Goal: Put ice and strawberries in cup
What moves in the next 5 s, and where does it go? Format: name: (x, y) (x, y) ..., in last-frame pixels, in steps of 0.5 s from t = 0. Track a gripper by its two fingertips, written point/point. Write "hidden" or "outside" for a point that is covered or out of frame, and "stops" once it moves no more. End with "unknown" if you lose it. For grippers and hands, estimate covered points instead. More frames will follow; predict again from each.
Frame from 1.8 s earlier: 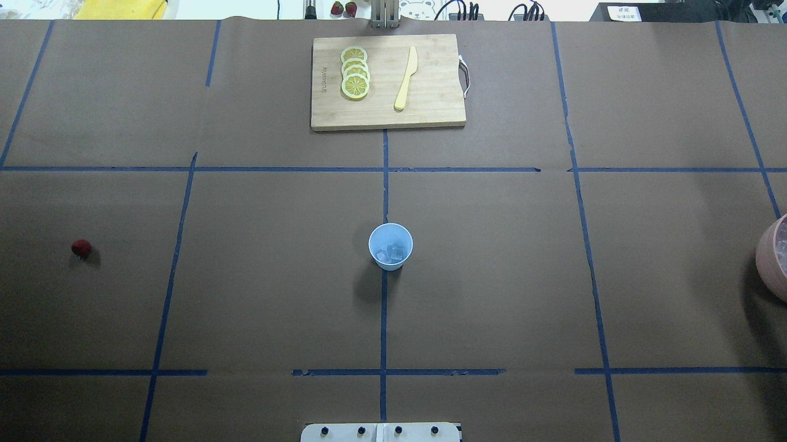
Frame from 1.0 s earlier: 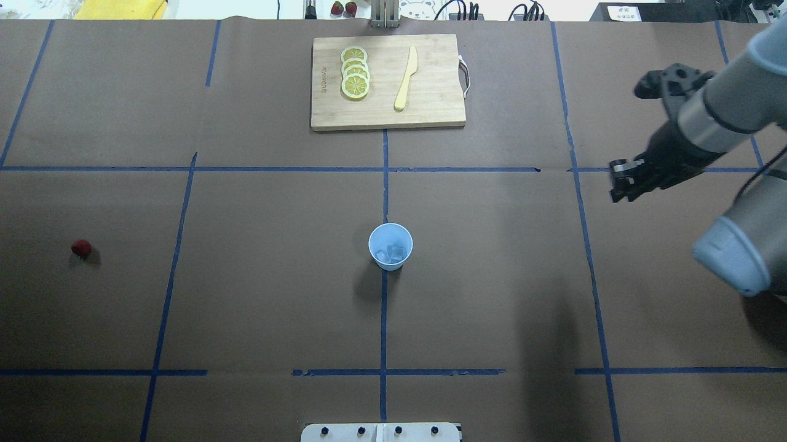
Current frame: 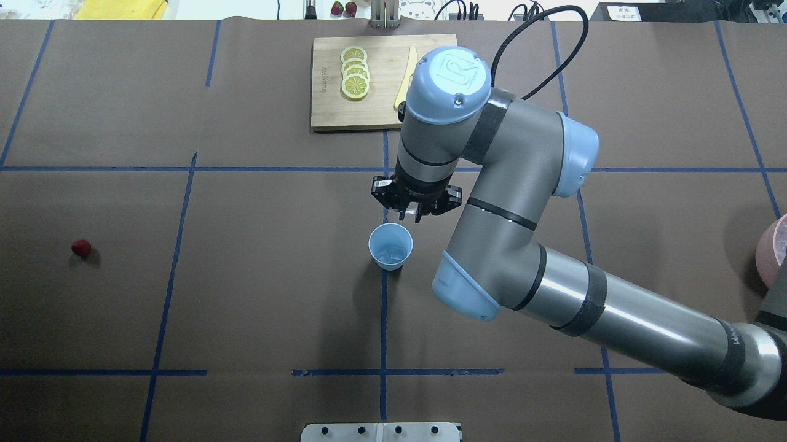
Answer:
clear ice cube: (411, 214) (394, 233) (385, 244) stops
robot's left gripper: outside outside outside outside outside outside outside outside/(47, 231) (26, 242)/(77, 237) (47, 240)/(96, 236) (51, 242)/(99, 238)
robot's right gripper: (403, 218)/(415, 220) (385, 241)/(397, 242) (377, 247)/(389, 248) (371, 244)/(396, 247) (365, 229)/(416, 236) (447, 208)/(501, 215) (509, 197)/(564, 194) (546, 198)/(601, 193) stops

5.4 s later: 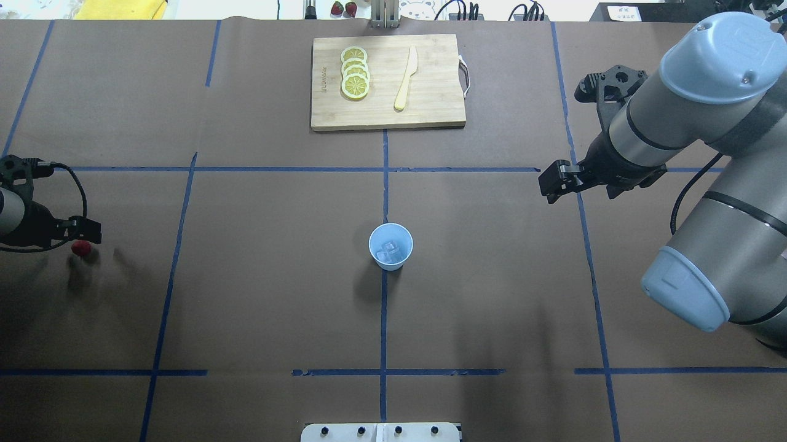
robot's left gripper: (53, 242)/(100, 239) (60, 242)/(99, 239) (69, 246)/(102, 245) (73, 249)/(103, 247) (77, 257)/(100, 256) (78, 258)/(97, 257) (77, 256)/(98, 255) (73, 252)/(94, 250) (74, 249)/(95, 247) stops

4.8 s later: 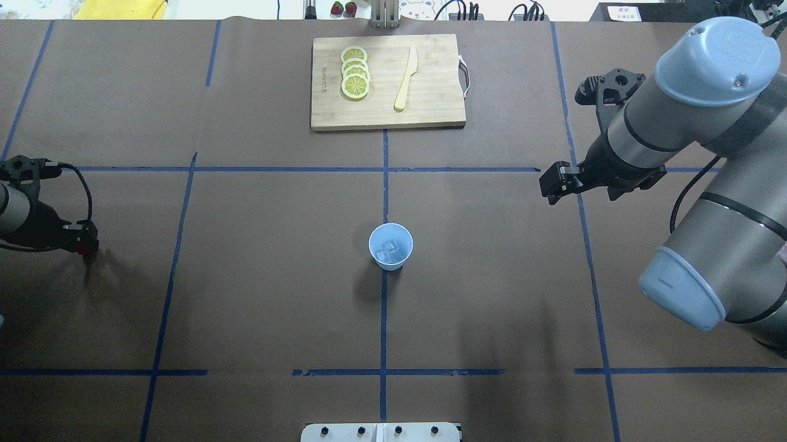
red strawberry: (86, 248) (82, 244) (77, 240) (75, 223) (111, 203) (236, 223) (315, 230) (361, 231) (391, 231) stops
robot's left gripper: (77, 247)/(98, 245) (77, 245)/(94, 243) (71, 237)/(86, 236) (65, 220)/(82, 218) (140, 199)/(157, 196) (243, 225)/(260, 220) (320, 232)/(336, 227) (368, 233)/(383, 228) (386, 232)/(401, 227) stops
robot's right gripper: (550, 201)/(605, 196) (551, 201)/(606, 197) (551, 202)/(606, 197) (551, 201)/(606, 197) (584, 190)/(640, 185) (638, 181)/(694, 172) (649, 179)/(705, 170) stops

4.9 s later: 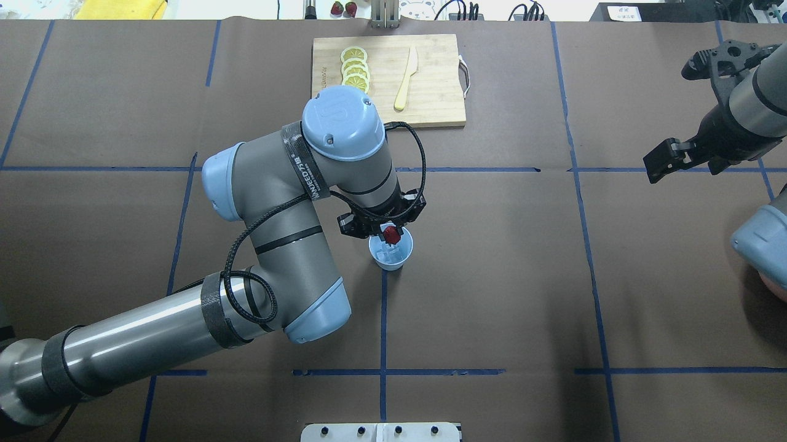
red strawberry: (390, 235) (385, 244) (386, 251) stops
robot's left gripper: (384, 235)/(399, 230) (376, 239)/(405, 229) (340, 236)/(391, 222) (230, 190)/(285, 188) (109, 145)/(166, 151) outside/(32, 152) outside outside outside outside outside
robot's right gripper: (649, 179)/(706, 171) (649, 178)/(706, 170) (657, 173)/(714, 164) (698, 156)/(754, 147) outside outside outside outside outside outside outside

